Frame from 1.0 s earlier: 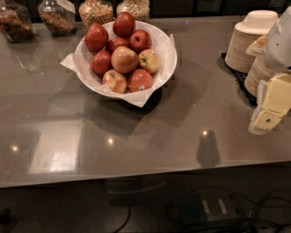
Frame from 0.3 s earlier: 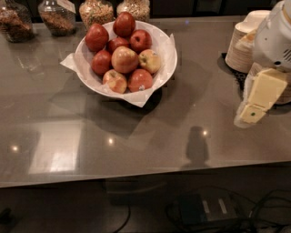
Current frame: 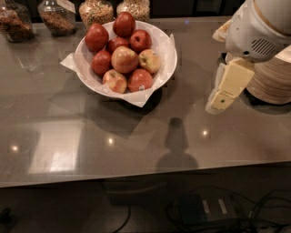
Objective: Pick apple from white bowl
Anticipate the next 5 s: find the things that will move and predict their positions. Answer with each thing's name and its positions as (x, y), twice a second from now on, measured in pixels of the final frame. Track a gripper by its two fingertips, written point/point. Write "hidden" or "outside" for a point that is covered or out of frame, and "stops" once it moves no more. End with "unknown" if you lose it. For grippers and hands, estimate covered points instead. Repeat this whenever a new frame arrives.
robot gripper: (211, 110)/(214, 37) (169, 89)/(181, 23) (132, 70)/(152, 15) (122, 63)/(143, 17) (122, 64)/(142, 18) (122, 71)/(138, 25) (119, 72)/(133, 33) (116, 73)/(128, 38) (114, 75)/(126, 41) (115, 75)/(126, 45) (117, 73)/(126, 48)

